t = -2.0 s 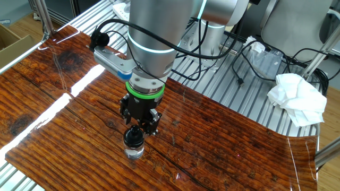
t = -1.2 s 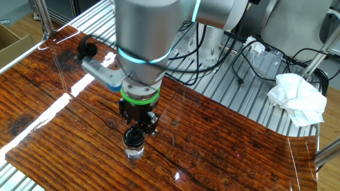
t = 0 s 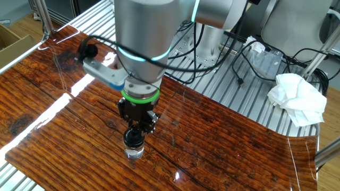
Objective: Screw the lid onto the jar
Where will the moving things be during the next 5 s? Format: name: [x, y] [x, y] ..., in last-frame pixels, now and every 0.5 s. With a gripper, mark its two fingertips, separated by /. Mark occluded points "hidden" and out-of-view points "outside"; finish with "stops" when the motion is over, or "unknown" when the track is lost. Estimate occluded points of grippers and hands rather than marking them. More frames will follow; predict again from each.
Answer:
robot gripper: [130, 127]/[142, 134] [130, 128]/[141, 135] [130, 127]/[141, 135] [130, 130]/[140, 136] [131, 132]/[139, 138] [131, 132]/[139, 138] [131, 133]/[138, 138] stops

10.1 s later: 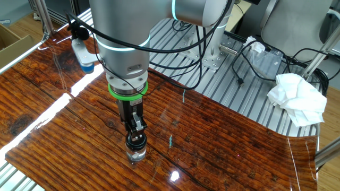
robot gripper: [134, 134]/[137, 140] [135, 134]/[137, 141] [135, 135]/[138, 142] [135, 136]/[138, 144] [135, 136]/[138, 144] [135, 136]/[138, 144] [136, 135]/[140, 145] [136, 133]/[145, 148] [134, 133]/[147, 149] [132, 133]/[145, 146] [133, 132]/[146, 146]

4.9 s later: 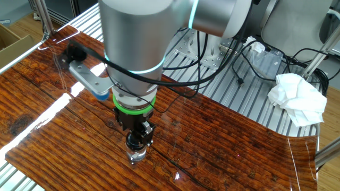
robot gripper: [132, 132]/[146, 146] [134, 132]/[146, 145] [135, 131]/[146, 143] [135, 131]/[145, 142] [134, 132]/[144, 141] [134, 133]/[142, 140] stops

